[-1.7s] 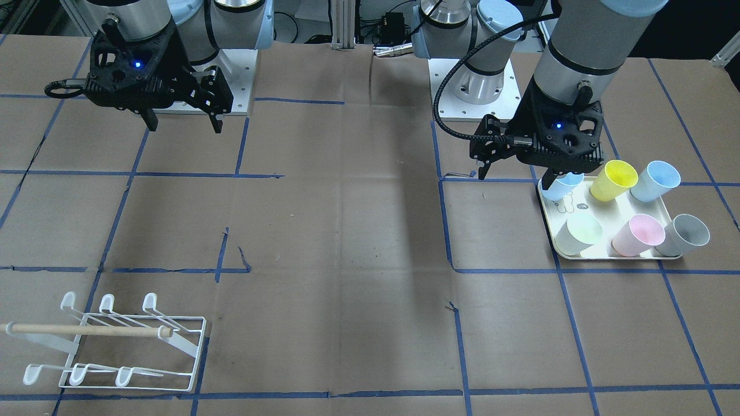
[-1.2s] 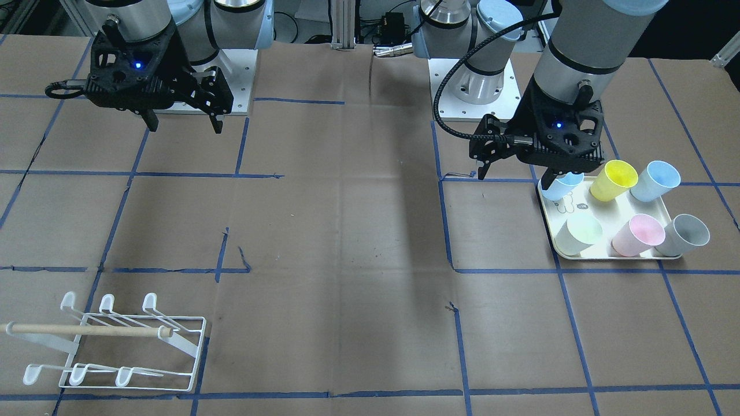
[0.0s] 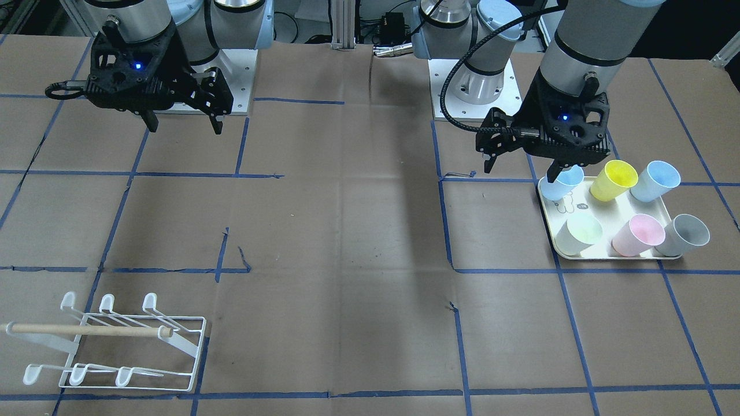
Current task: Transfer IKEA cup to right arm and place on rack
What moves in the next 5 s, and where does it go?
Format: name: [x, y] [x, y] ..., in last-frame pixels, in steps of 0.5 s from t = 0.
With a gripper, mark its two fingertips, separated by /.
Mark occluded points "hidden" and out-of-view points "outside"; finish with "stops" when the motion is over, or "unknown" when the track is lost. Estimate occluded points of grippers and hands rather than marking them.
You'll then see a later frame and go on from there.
off-white cup: [578, 233] [578, 233] [578, 233] [578, 233] [578, 233] [578, 233] [578, 233] [586, 234] [599, 236] [612, 237] [617, 234]
robot's left gripper: [546, 178]/[490, 170] [578, 170]/[526, 162] [629, 171]/[581, 167] [626, 184]/[581, 181] [605, 212]/[564, 209] [585, 225]/[547, 223] [579, 227]/[542, 225] [572, 228]/[550, 227] [571, 227]/[570, 227] [600, 227]/[599, 227] [642, 213]/[641, 213]
robot's right gripper: [218, 131]/[160, 129] [218, 131]/[160, 129] [218, 130]/[160, 128] [218, 130]/[160, 128] [219, 130]/[161, 129] [219, 131]/[161, 129] [219, 131]/[161, 129] [219, 130]/[161, 129] [220, 131]/[162, 129] [220, 137]/[162, 134] [255, 184]/[198, 191]

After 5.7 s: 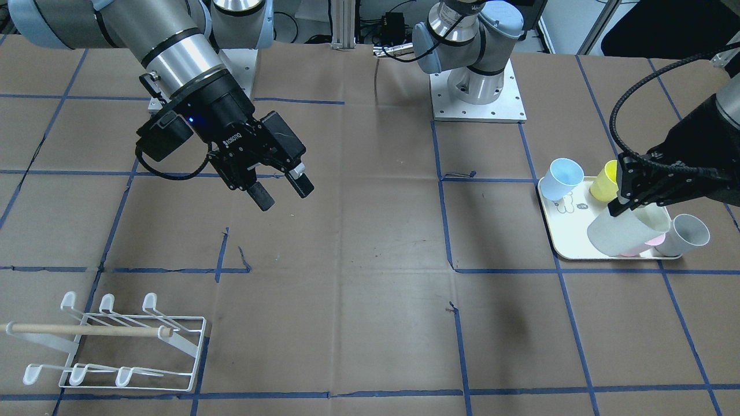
off-white cup: [623, 230] [562, 255] [500, 280] [451, 270] [404, 256] [377, 242] stops
robot's left gripper: [613, 212]/[612, 212] [553, 242]/[551, 241] [488, 254]/[487, 252] [423, 239]/[422, 238] [399, 226]/[397, 225] [368, 214]/[367, 212] stops
robot's right gripper: [307, 194]/[272, 206] [301, 206]/[285, 206] [313, 222]/[304, 222] [328, 228]/[318, 230] [327, 230]/[321, 234] [328, 225]/[330, 228] [333, 234]/[337, 235] [351, 248]/[353, 246] [354, 249]/[356, 247] [363, 245]/[365, 243] [367, 246]/[369, 243]

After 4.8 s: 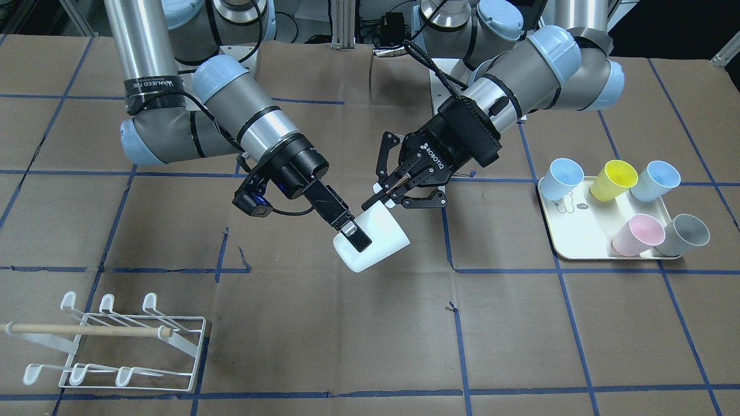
off-white cup: [372, 239] [372, 239] [365, 245] [357, 252] [349, 258] [290, 291] [212, 334] [133, 377] [96, 388] [73, 390] [83, 391]
robot's left gripper: [364, 212]/[363, 211] [365, 212]/[363, 211] [367, 215]/[362, 208] [396, 223]/[356, 177] [444, 207]/[401, 162] [499, 215]/[454, 183] [532, 225]/[485, 213] [547, 185]/[493, 184] [551, 164]/[497, 165] [540, 155]/[487, 155] [571, 145]/[522, 143]
robot's right gripper: [364, 245]/[366, 242] [370, 247]/[371, 245] [370, 248]/[371, 245] [371, 247]/[372, 245] [352, 264]/[352, 264] [298, 294]/[282, 307] [220, 336]/[182, 354] [164, 376]/[108, 396] [97, 403]/outside [81, 402]/[27, 404] [114, 399]/[61, 402]

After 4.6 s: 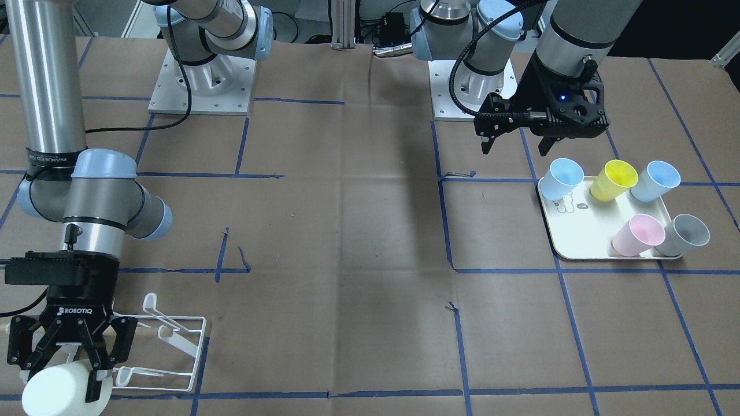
off-white cup: [67, 391] [90, 391] [107, 391] [112, 390] [120, 387] [128, 383] stops
light blue cup: [562, 179] [562, 179] [562, 179] [562, 179] [562, 179] [562, 179] [562, 179] [562, 179] [566, 179] [574, 179] [607, 173]
robot's left gripper: [540, 153]/[488, 152] [581, 141]/[533, 139] [603, 131]/[560, 126] [596, 145]/[557, 141] [578, 164]/[542, 163] [566, 176]/[532, 175] [561, 174]/[528, 174] [559, 175]/[532, 175] [548, 176]/[546, 176] [562, 176]/[560, 176] [588, 166]/[587, 166]
robot's right gripper: [86, 401]/[33, 402] [120, 399]/[67, 402] [128, 401]/[77, 404] [132, 398]/[82, 401] [135, 395]/[86, 398] [141, 390]/[86, 393] [144, 385]/[79, 388] [134, 377]/[62, 381] [154, 346]/[77, 356] [198, 316]/[127, 336] [267, 278]/[204, 306]

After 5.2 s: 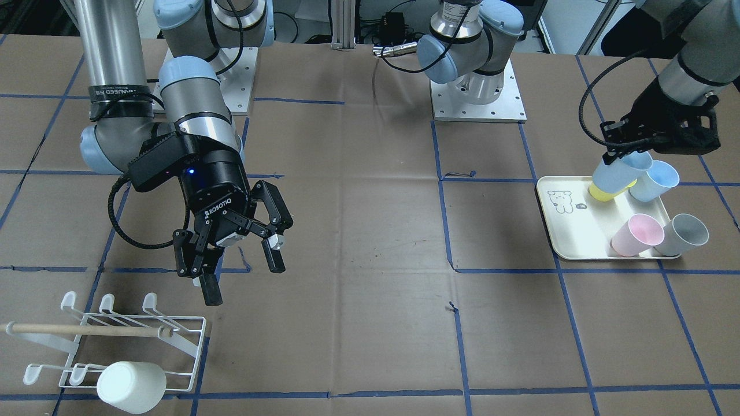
light blue cup: [621, 171] [627, 201] [633, 230] [636, 259] [609, 281] [535, 276] [459, 270] [389, 251] [365, 240] [355, 232] [353, 230]
robot's left gripper: [608, 162]/[607, 162] [653, 165]/[652, 165] [645, 190]/[643, 190] [619, 235]/[618, 234] [574, 267]/[573, 265] [513, 276]/[511, 274] [452, 248]/[451, 247] [378, 226]/[376, 224] [356, 213]/[355, 212] [348, 207]/[347, 206] [347, 206]/[346, 204]
robot's right gripper: [275, 271]/[217, 302] [281, 267]/[237, 297] [285, 264]/[256, 290] [287, 262]/[279, 279] [288, 246]/[287, 262] [289, 245]/[288, 260] [290, 246]/[289, 261] [289, 248]/[290, 262] [291, 249]/[298, 260] [324, 252]/[325, 260] [330, 250]/[332, 258]

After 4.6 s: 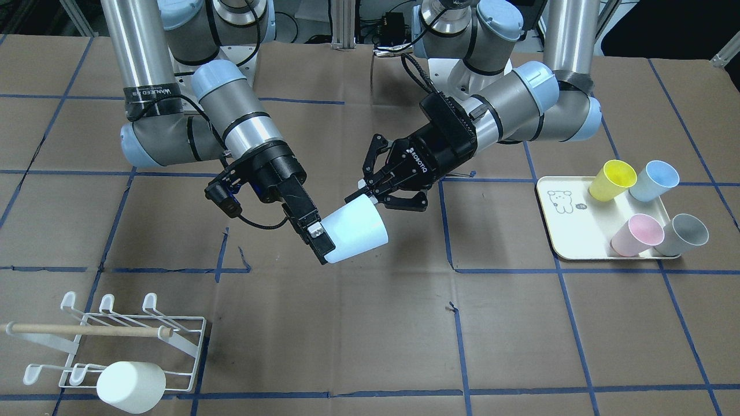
light blue cup: [353, 230] [353, 230] [353, 230] [353, 229] [353, 227] [353, 225] [353, 224] [339, 236] [255, 270] [172, 303] [102, 335]
robot's left gripper: [347, 206]/[346, 205] [348, 206]/[347, 204] [348, 207]/[347, 205] [349, 206]/[348, 205] [350, 207]/[347, 203] [363, 221]/[344, 195] [389, 229]/[351, 179] [458, 237]/[414, 189] [519, 271]/[468, 237] [554, 291]/[501, 278] [549, 250]/[497, 246]
robot's right gripper: [327, 252]/[328, 260] [333, 249]/[335, 257] [340, 245]/[342, 254] [343, 249]/[345, 256] [345, 251]/[347, 257] [347, 252]/[348, 257] [347, 253]/[348, 258] [335, 262]/[333, 270] [264, 299]/[251, 312] [194, 322]/[162, 339] [90, 352]/[41, 363]

